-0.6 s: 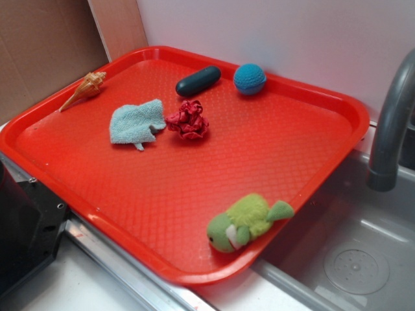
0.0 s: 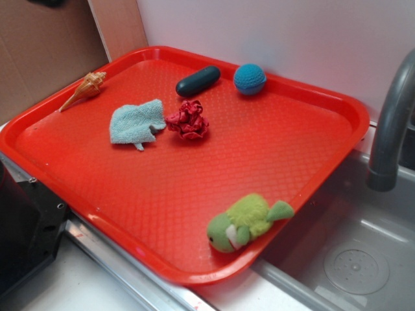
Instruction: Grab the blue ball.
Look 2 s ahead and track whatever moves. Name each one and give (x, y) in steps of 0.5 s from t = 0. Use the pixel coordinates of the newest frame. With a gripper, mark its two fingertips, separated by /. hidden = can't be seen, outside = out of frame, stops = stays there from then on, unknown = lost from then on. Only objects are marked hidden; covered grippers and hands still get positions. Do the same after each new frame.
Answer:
blue crocheted ball: (250, 79) (250, 79) (250, 79) (249, 79) (231, 72)
robot's right gripper: (21, 1)/(57, 14) (146, 57)/(179, 79) (194, 63)/(224, 84) (232, 72)/(261, 93) (228, 80)/(247, 94)

